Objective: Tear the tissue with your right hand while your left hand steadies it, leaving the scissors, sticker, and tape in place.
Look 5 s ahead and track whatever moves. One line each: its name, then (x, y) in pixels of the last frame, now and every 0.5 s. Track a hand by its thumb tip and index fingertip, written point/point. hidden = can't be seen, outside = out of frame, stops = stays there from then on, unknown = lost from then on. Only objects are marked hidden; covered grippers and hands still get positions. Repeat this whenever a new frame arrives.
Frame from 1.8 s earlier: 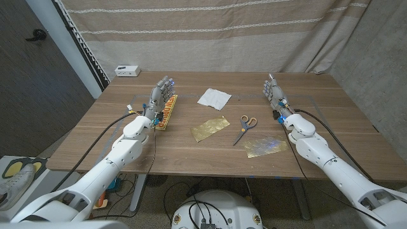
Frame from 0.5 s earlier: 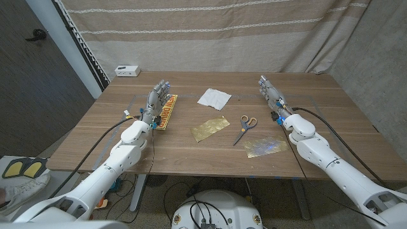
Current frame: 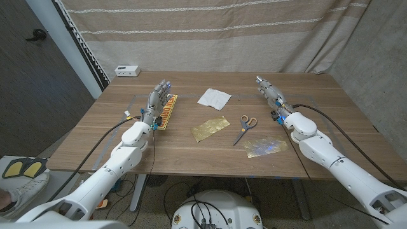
right robot hand: (258, 77)/(257, 81) (256, 78)/(259, 80) (252, 81)/(256, 79) (248, 83)/(253, 78) (244, 86)/(250, 78) (241, 89)/(247, 79) (239, 95)/(245, 81) (237, 100)/(242, 84) (235, 105)/(238, 86) (236, 109)/(236, 90) (235, 113)/(233, 94)

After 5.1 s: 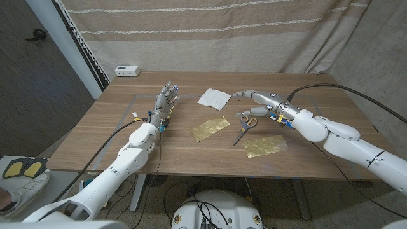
right robot hand: (235, 114)/(232, 95) (237, 120)/(231, 99) (239, 122)/(232, 101) (240, 125)/(232, 104) (241, 127)/(231, 107) (243, 129)/(231, 110) (245, 130)/(232, 113) (248, 132)/(233, 116) (251, 134)/(235, 120) (252, 134)/(236, 122) (252, 135)/(236, 124)

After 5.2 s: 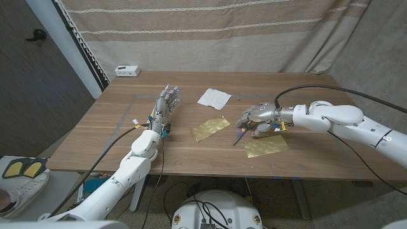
right robot hand: (252, 135)/(236, 125) (251, 137)/(235, 128) (250, 136)/(234, 128) (249, 135)/(234, 129) (248, 135)/(235, 130) (247, 134)/(235, 130) (245, 133)/(234, 129) (242, 132)/(233, 127) (240, 131)/(232, 125) stops

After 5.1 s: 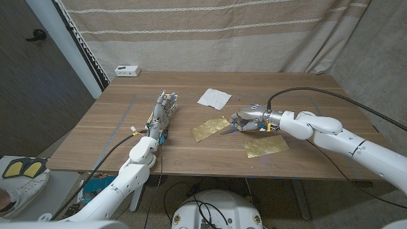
grey and orange scissors: (238, 126) (238, 122) (238, 118) (235, 111) (231, 105) (230, 99) (229, 93) (229, 87) (229, 81) (230, 76) (232, 72)
left robot hand: (165, 90)/(174, 93) (165, 90)/(175, 93) (166, 90)/(176, 92) (165, 90)/(175, 92) (165, 90)/(175, 93) (164, 89)/(175, 91) (164, 87)/(175, 90) (165, 86)/(177, 88) (167, 84)/(179, 87) (169, 82)/(181, 85) (173, 80)/(185, 83)
right robot hand: (238, 128)/(231, 123) (239, 126)/(233, 121) (239, 122)/(233, 117) (234, 114)/(229, 110) (229, 108)/(225, 103) (227, 101)/(224, 95) (224, 94)/(223, 88) (224, 87)/(224, 81) (225, 80)/(226, 73) (226, 74)/(228, 67) (228, 70)/(231, 64)

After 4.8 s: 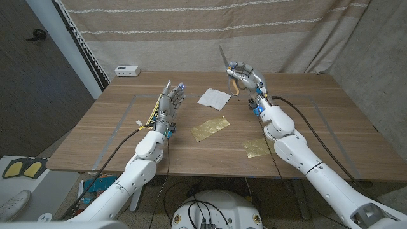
left robot hand: (170, 81)/(182, 83) (177, 78)/(189, 81) (189, 78)/(196, 80) (192, 77)/(199, 79) (194, 77)/(200, 78) (197, 76)/(202, 77) (200, 75)/(204, 76) (203, 74)/(207, 77) (205, 74)/(209, 78) (207, 76)/(211, 81) (212, 78)/(212, 85)
right robot hand: (227, 71)/(230, 65) (229, 69)/(233, 63) (229, 66)/(234, 60) (229, 65)/(234, 59) (229, 64)/(235, 58) (230, 64)/(236, 58) (230, 64)/(236, 58) (229, 65)/(234, 59) (227, 66)/(232, 60) stops

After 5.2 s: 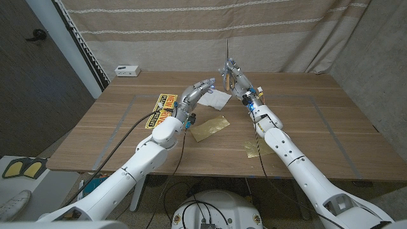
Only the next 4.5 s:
left robot hand: (214, 79)/(213, 87) (217, 81)/(214, 94) (220, 81)/(214, 99) (221, 82)/(216, 101) (222, 82)/(219, 101) (224, 84)/(220, 102) (226, 85)/(222, 103) (227, 85)/(223, 103) (227, 83)/(224, 103) (227, 81)/(224, 102)

